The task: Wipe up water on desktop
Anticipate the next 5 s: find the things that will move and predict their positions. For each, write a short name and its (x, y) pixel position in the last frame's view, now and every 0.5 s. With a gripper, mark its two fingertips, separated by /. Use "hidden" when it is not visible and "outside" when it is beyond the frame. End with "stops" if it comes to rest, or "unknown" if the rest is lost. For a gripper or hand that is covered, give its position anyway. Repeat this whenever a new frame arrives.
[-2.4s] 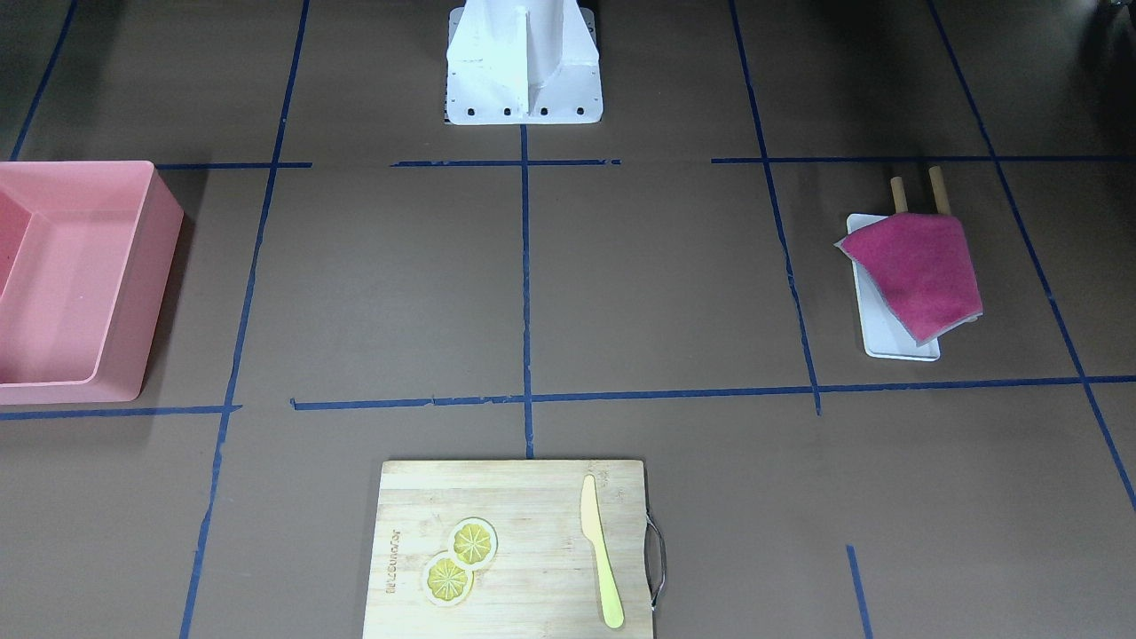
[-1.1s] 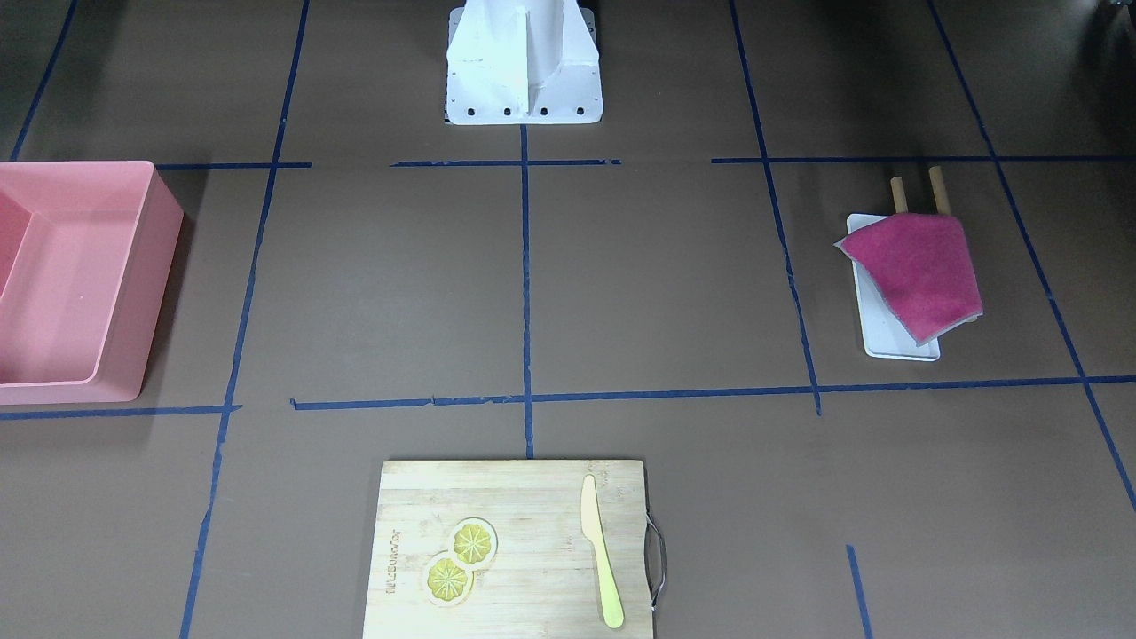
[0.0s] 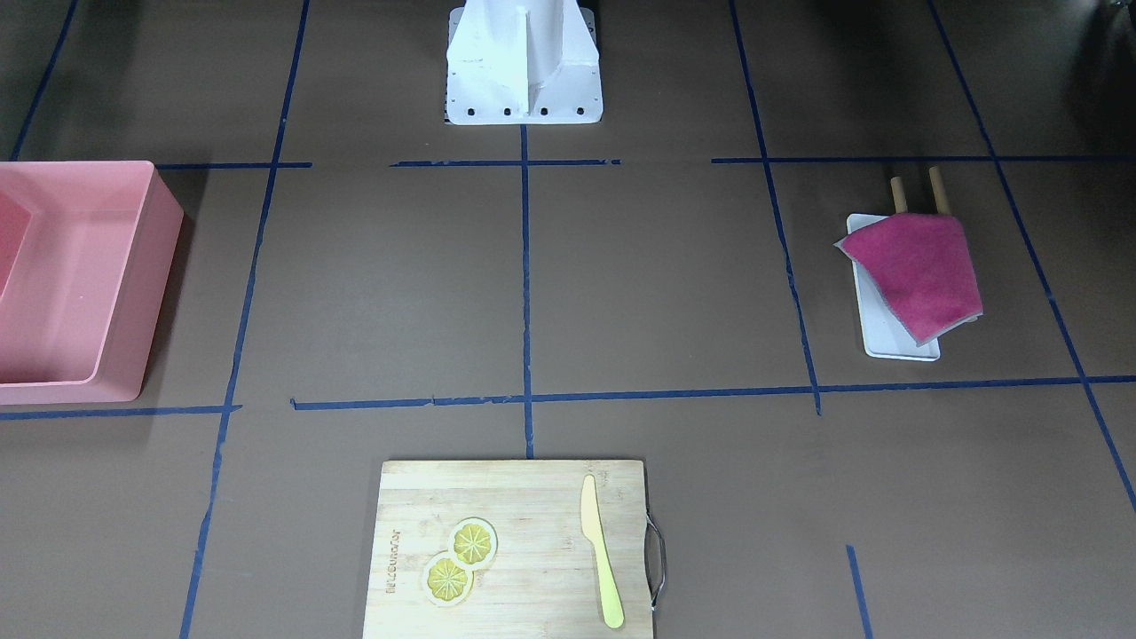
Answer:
robot's left gripper: outside outside/(1120, 251) outside/(1093, 248) (1104, 261)/(1054, 253) (1021, 263)/(974, 252) (999, 263)/(956, 253) (985, 265)/(951, 257) (980, 266)/(949, 258) (968, 264)/(950, 259) (955, 256)/(952, 255) (951, 249)/(949, 249)

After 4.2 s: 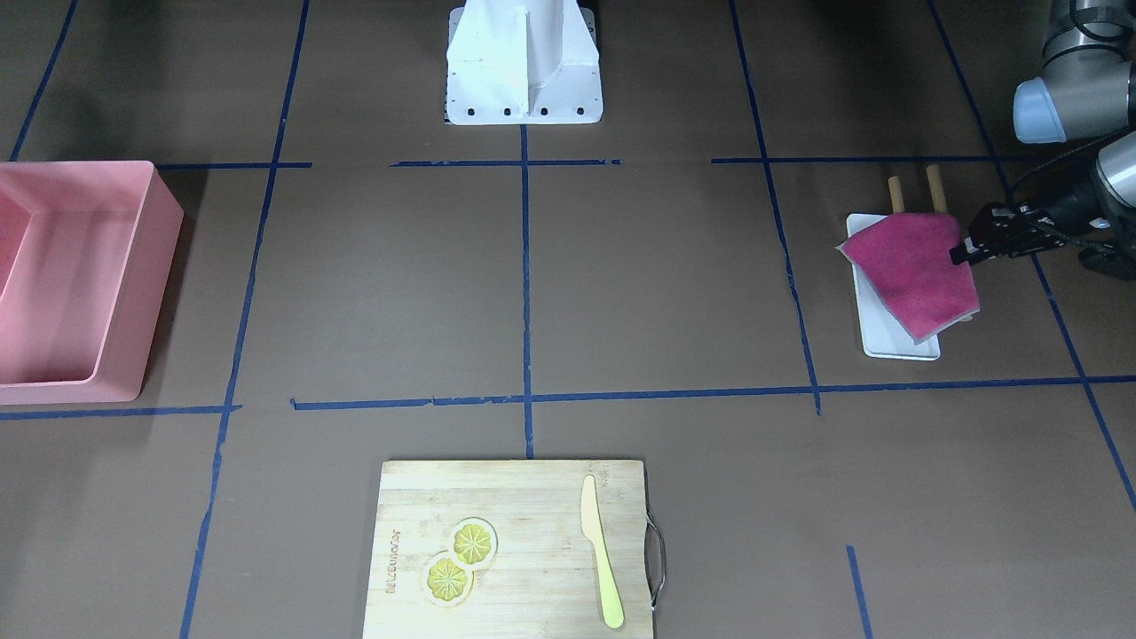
pink cloth: (916, 270) (919, 264) (922, 259) (890, 269) (847, 285) (803, 300) (724, 303) (626, 300) (590, 278) (556, 255) (528, 237)
robot's left gripper: (962, 261)/(950, 257) (951, 251)/(949, 251) (956, 246)/(955, 245) (981, 232)/(979, 232) (959, 238)/(958, 238) (856, 271)/(855, 272) (740, 292)/(739, 293) (638, 277)/(637, 278) (560, 242)/(559, 243) (539, 224)/(538, 225) (534, 210)/(532, 211)
robot's right gripper: outside outside outside outside (94, 280)/(27, 303) (285, 246)/(217, 275) (466, 206)/(398, 246) (530, 181)/(464, 224) (543, 176)/(478, 218) stops

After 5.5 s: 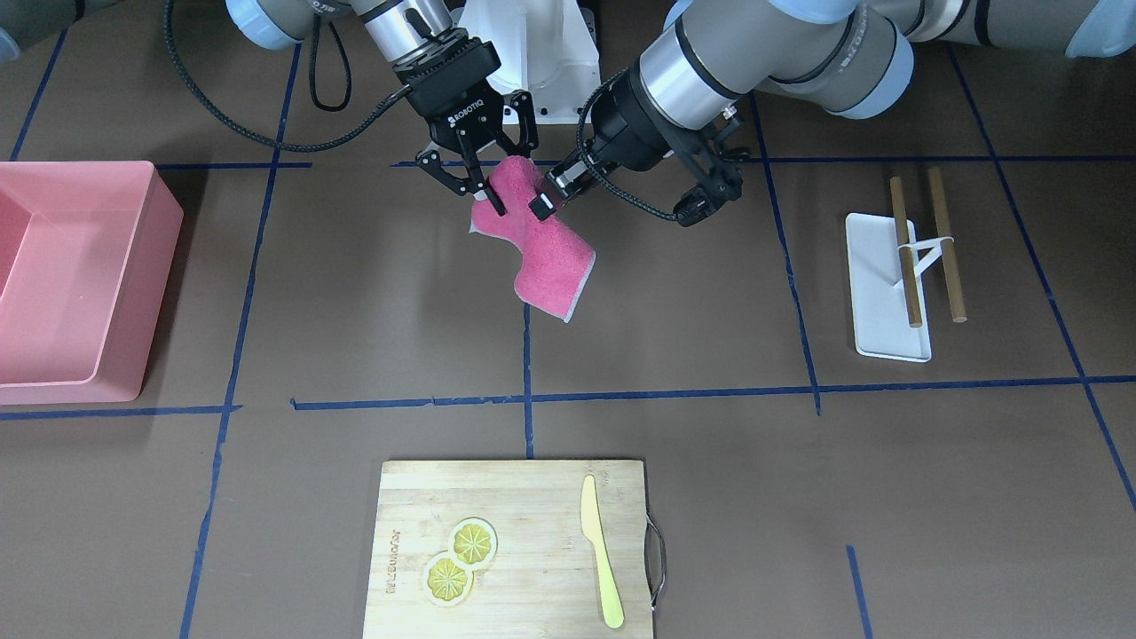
pink cloth: (536, 240) (530, 244) (522, 248) (474, 237) (427, 226) (407, 217) (414, 211) (422, 206) (415, 224) (387, 275) (333, 318)
robot's left gripper: (539, 212)/(537, 213) (541, 214)/(539, 215) (550, 209)/(532, 218) (599, 207)/(551, 230) (716, 218)/(671, 233) (835, 206)/(782, 212) (964, 187)/(907, 192) (1053, 193)/(991, 196) (1107, 220)/(1042, 220) (1117, 225)/(1052, 225) (1121, 226)/(1056, 225)
robot's right gripper: (538, 188)/(497, 215) (522, 203)/(520, 204) (524, 200)/(522, 201) (516, 199)/(514, 200) (453, 193)/(451, 194) (390, 174)/(388, 175) (408, 152)/(406, 152) (435, 149)/(433, 149) (424, 184)/(423, 183) (388, 275)/(387, 274) (308, 340)/(307, 340)

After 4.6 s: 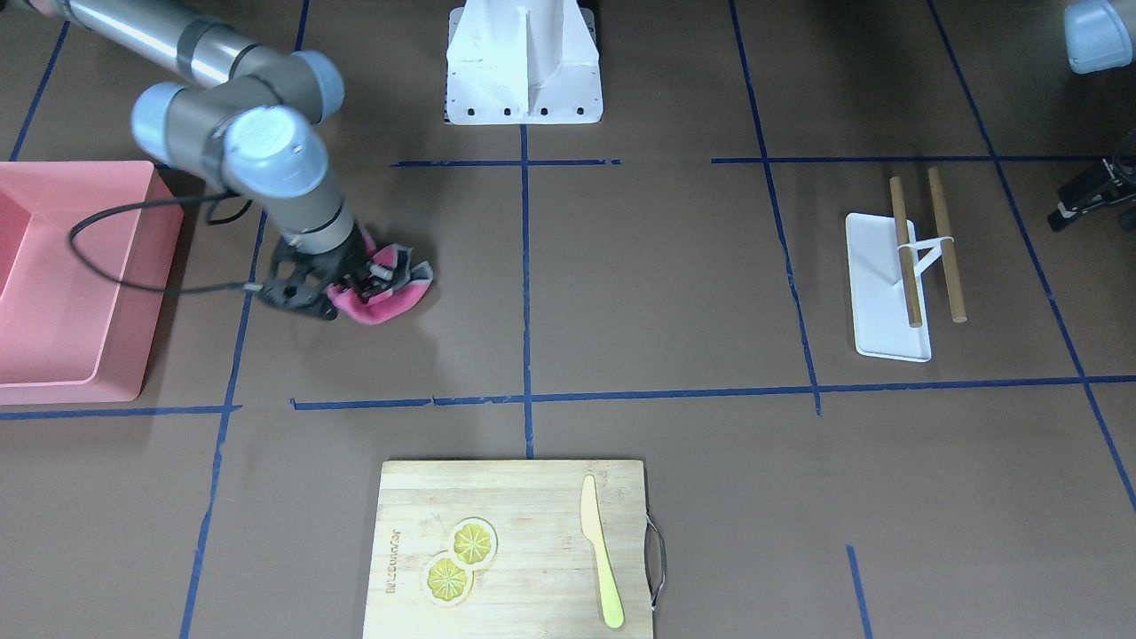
pink cloth: (380, 289) (315, 329) (338, 310) (368, 287) (370, 285) (373, 282) (361, 296) (306, 319) (196, 290) (87, 260) (59, 272)
robot's left gripper: (1120, 225)/(1055, 225) (1121, 226)/(1056, 226) (1121, 228)/(1056, 228) (1123, 230)/(1057, 230) (1123, 231)/(1058, 231) (1124, 231)/(1058, 231) (1124, 231)/(1058, 231) (1124, 231)/(1058, 231) (1128, 231)/(1062, 231) outside/(1092, 233) outside/(1134, 234)
robot's right gripper: (366, 298)/(365, 298) (297, 345)/(295, 345) (334, 319)/(332, 319) (414, 243)/(413, 243) (463, 183)/(461, 183) (436, 227)/(434, 227) (377, 295)/(376, 294) (335, 325)/(334, 324) (263, 301)/(261, 300) (96, 225)/(93, 225) outside

